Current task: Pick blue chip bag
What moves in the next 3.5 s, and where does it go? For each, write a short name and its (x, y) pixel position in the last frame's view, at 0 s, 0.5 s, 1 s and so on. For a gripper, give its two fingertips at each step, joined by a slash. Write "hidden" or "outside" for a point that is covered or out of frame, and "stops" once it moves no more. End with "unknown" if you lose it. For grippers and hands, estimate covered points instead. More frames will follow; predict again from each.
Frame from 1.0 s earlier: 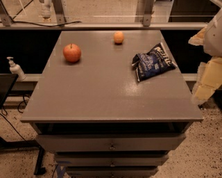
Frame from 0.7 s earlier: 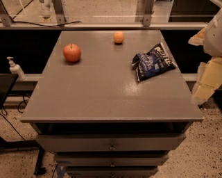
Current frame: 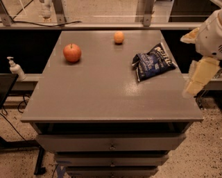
blue chip bag: (154, 63) (154, 63) (154, 63) (154, 63) (155, 62) (156, 56) (158, 45) (158, 38)
robot gripper with yellow fingers: (181, 40)/(186, 95) (168, 40)/(169, 88) (157, 42)/(156, 83) (152, 44)/(149, 78) (148, 50)/(145, 71) (151, 46)/(149, 60) (156, 34)/(155, 46) (160, 25)/(158, 36)

